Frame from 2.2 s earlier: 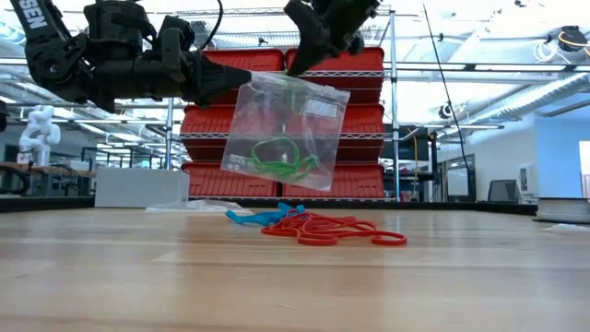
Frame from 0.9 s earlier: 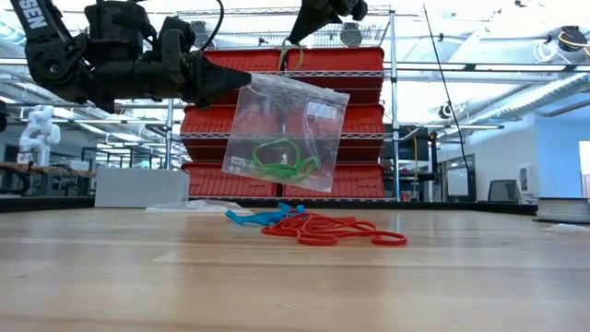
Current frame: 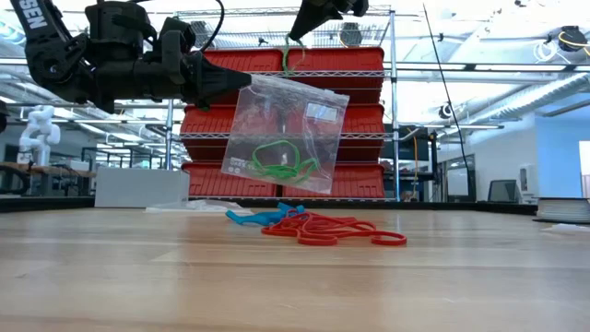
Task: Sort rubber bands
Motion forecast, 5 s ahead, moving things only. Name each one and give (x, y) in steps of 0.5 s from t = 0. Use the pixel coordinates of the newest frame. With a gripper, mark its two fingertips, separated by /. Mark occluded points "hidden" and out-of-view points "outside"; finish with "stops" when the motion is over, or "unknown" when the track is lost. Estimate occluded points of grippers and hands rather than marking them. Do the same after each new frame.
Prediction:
clear zip bag with green bands: (286, 133) (286, 133) (286, 133) (286, 133) (286, 133) (284, 139) (279, 154) (284, 169) (293, 172) (302, 173) (301, 171)
green rubber band: (293, 55) (294, 60) (292, 69) (288, 82) (288, 109) (289, 145) (292, 168) (293, 186) (298, 192) (305, 196) (306, 193)
robot's left gripper: (251, 80)/(251, 80) (251, 79)/(251, 79) (251, 79)/(251, 79) (251, 79)/(251, 79) (251, 79)/(251, 79) (251, 79)/(251, 79) (253, 106)/(253, 106) (271, 120)/(271, 120) (290, 135)/(290, 135) (296, 127)/(296, 127) (297, 121)/(297, 121)
robot's right gripper: (293, 37)/(293, 37) (297, 44)/(297, 44) (299, 48)/(299, 48) (294, 56)/(294, 56) (283, 76)/(283, 76) (279, 73)/(287, 74) (363, 86)/(367, 84) (393, 157)/(394, 157) (348, 160)/(349, 160) (328, 133)/(337, 147) (329, 135)/(339, 152)

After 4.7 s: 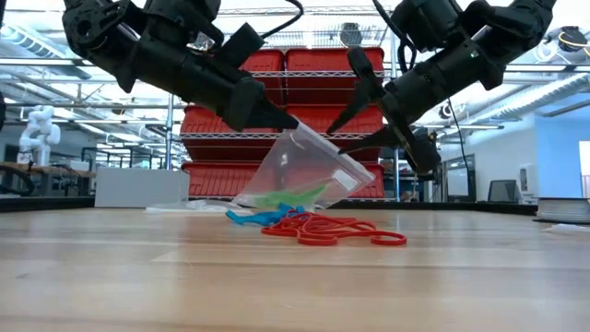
clear zip bag with green bands: (301, 172) (301, 170) (301, 166) (295, 167) (315, 153) (329, 139) (332, 139) (332, 143) (331, 144) (329, 145) (327, 148)
green rubber band: (306, 195) (305, 193) (303, 188) (299, 189) (312, 166) (317, 154) (320, 157) (323, 160) (324, 161) (324, 163) (324, 166)
robot's left gripper: (297, 124)/(297, 124) (297, 121)/(297, 121) (300, 116)/(300, 116) (301, 115)/(302, 116) (299, 100)/(303, 102) (295, 82)/(296, 77) (304, 75)/(304, 69) (318, 84)/(319, 77) (321, 77)/(321, 71) (326, 83)/(326, 83) (317, 90)/(317, 90)
robot's right gripper: (328, 133)/(339, 150) (330, 139)/(340, 155) (331, 143)/(339, 158) (334, 151)/(335, 151) (322, 128)/(322, 128) (333, 85)/(333, 85) (338, 98)/(338, 99) (338, 100)/(338, 100) (338, 99)/(338, 99) (341, 101)/(341, 101) (337, 91)/(337, 96)

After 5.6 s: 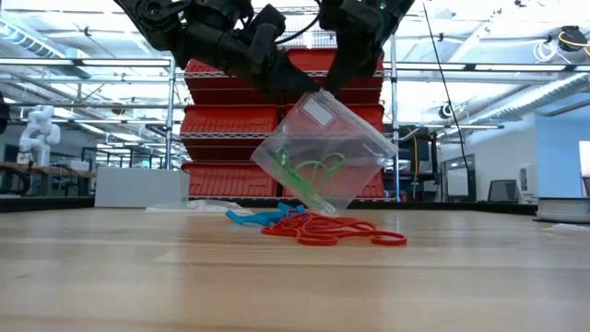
clear zip bag with green bands: (324, 151) (319, 148) (313, 137) (319, 136) (335, 163) (311, 200) (321, 212) (332, 212) (343, 212) (381, 212) (382, 212)
green rubber band: (324, 171) (319, 167) (315, 157) (322, 156) (345, 178) (327, 211) (335, 212) (346, 213) (357, 213) (389, 212) (391, 212)
empty clear zip bag: (199, 207) (199, 207) (199, 207) (199, 207) (199, 207) (199, 207) (199, 207) (199, 207) (199, 207) (213, 207) (243, 208)
robot's left gripper: (318, 87)/(318, 87) (313, 82)/(313, 82) (303, 72)/(303, 72) (302, 73)/(302, 73) (302, 119)/(302, 119) (291, 165)/(293, 165) (272, 130)/(275, 130) (213, 168)/(213, 168) (191, 198)/(191, 198) (217, 219)/(217, 219) (276, 187)/(276, 187)
robot's right gripper: (324, 90)/(326, 95) (324, 97)/(324, 97) (354, 112)/(354, 113) (380, 122)/(380, 122) (380, 126)/(381, 126) (379, 133)/(385, 131) (355, 179)/(355, 179) (355, 187)/(355, 187) (367, 212)/(367, 212) (393, 174)/(393, 174) (344, 147)/(344, 148)

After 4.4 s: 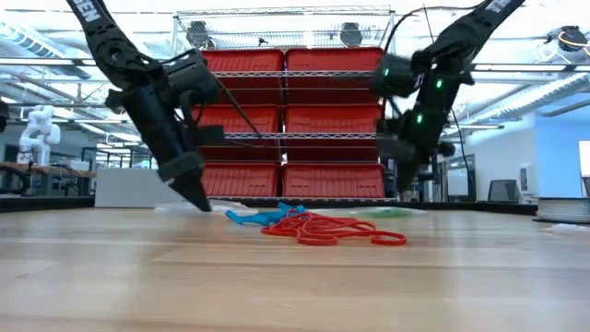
clear zip bag with green bands: (381, 212) (382, 212) (383, 212) (383, 212) (391, 212) stops
empty clear zip bag: (206, 207) (237, 208) (247, 208) (247, 208) (265, 210) (270, 210) (270, 210) (273, 197) (281, 166) (291, 137) (289, 137)
robot's left gripper: (207, 215)/(207, 215) (271, 199)/(271, 199) (252, 138)/(252, 138) (237, 120)/(237, 120) (235, 89)/(235, 88) (229, 83)/(229, 83) (228, 87)/(228, 87) (228, 87)/(228, 87) (227, 85)/(227, 85) (241, 84)/(238, 78) (257, 99)/(256, 96)
robot's right gripper: (398, 189)/(398, 189) (359, 145)/(360, 145) (291, 184)/(293, 180) (278, 217)/(277, 211) (280, 159)/(280, 159) (270, 160)/(271, 157) (256, 212)/(257, 205) (261, 205)/(261, 205) (273, 110)/(273, 110) (280, 87)/(280, 87) (278, 86)/(278, 86)

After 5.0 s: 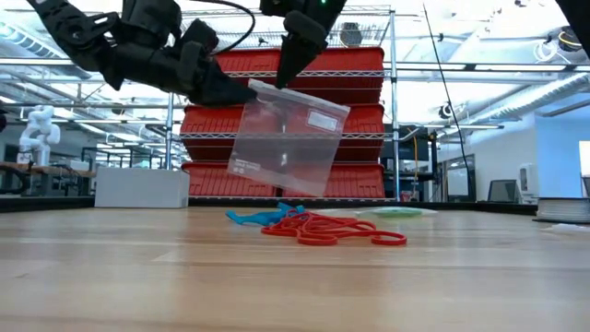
robot's right gripper: (278, 86)/(278, 86) (282, 88)/(282, 88) (278, 78)/(279, 79) (265, 79)/(268, 83) (266, 88)/(266, 89) (308, 108)/(308, 108) (344, 115)/(344, 115) (361, 99)/(360, 100) (303, 88)/(303, 89) (296, 97)/(296, 97) (297, 100)/(297, 100)

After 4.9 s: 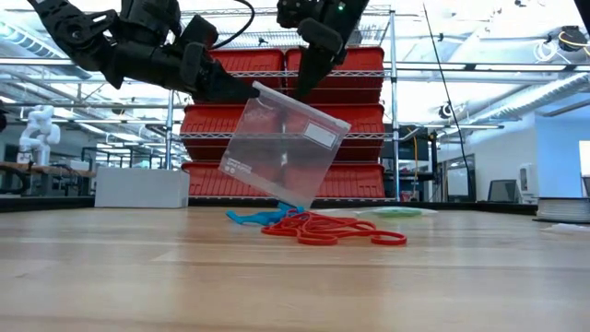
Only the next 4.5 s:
empty clear zip bag: (285, 145) (283, 145) (280, 147) (267, 147) (264, 147) (269, 148) (264, 147) (267, 149) (269, 152) (272, 153)
robot's right gripper: (298, 98)/(298, 98) (291, 101)/(291, 101) (291, 129)/(291, 129) (269, 118)/(273, 119) (274, 127)/(274, 127) (254, 127)/(259, 129) (262, 110)/(273, 116) (296, 49)/(304, 62) (288, 162)/(300, 168) (318, 189)/(322, 191)

